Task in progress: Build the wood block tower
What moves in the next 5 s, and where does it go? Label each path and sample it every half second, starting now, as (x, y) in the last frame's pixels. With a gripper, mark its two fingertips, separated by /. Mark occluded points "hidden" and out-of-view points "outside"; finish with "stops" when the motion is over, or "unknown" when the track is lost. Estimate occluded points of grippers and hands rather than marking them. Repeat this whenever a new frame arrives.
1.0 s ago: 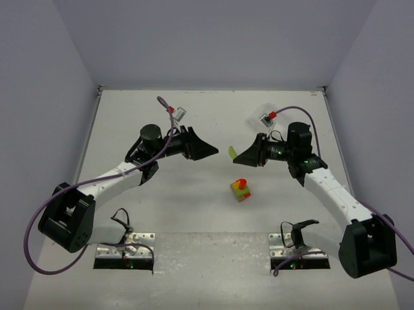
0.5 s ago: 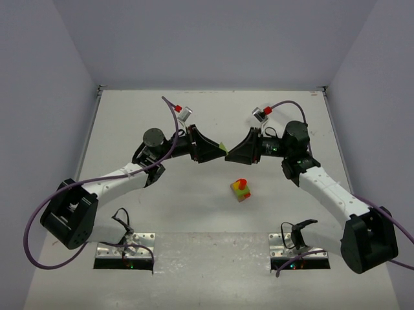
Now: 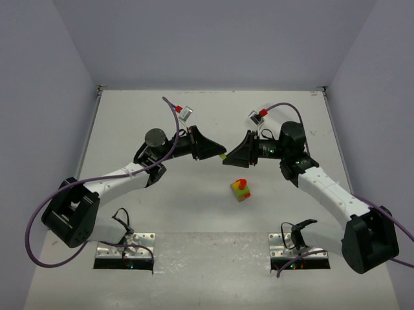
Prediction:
green half-round wooden block: (223, 155) (204, 145) (201, 159) (199, 162) (199, 162) (199, 162) (200, 162) (201, 163) hidden hidden hidden
robot's left gripper: (225, 148)/(226, 149) (203, 141)/(207, 140) (199, 159)/(202, 158) (190, 156)/(210, 151) (144, 132)/(164, 119) (136, 153)/(155, 140) (136, 153)/(155, 139) (137, 152)/(156, 138) (140, 150)/(159, 137) stops
robot's right gripper: (223, 161)/(224, 159) (240, 155)/(258, 156) (257, 163)/(279, 167) (249, 167)/(271, 167) (211, 161)/(232, 154) (190, 160)/(208, 155) (197, 162)/(203, 160) (199, 161)/(203, 159) (232, 157)/(236, 156) (242, 179)/(246, 177) (240, 181)/(244, 179)

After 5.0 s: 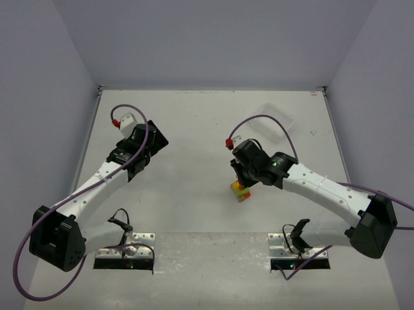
robot's left gripper: (142, 151)/(161, 139) (142, 152)/(161, 140) (142, 151)/(161, 140) (142, 151)/(162, 139) (142, 152)/(162, 140) (142, 152)/(162, 140) (142, 152)/(162, 141) (142, 152)/(161, 140) (137, 150)/(157, 138) (133, 154)/(152, 141) (132, 154)/(152, 142)
robot's right gripper: (240, 181)/(244, 179) (241, 181)/(244, 179) (242, 182)/(245, 181) (242, 183)/(246, 181) (240, 182)/(245, 180) (240, 183)/(245, 180) (238, 184)/(247, 180) (232, 183)/(253, 175) (260, 158)/(283, 160) (283, 182)/(302, 194) (291, 172)/(309, 185)

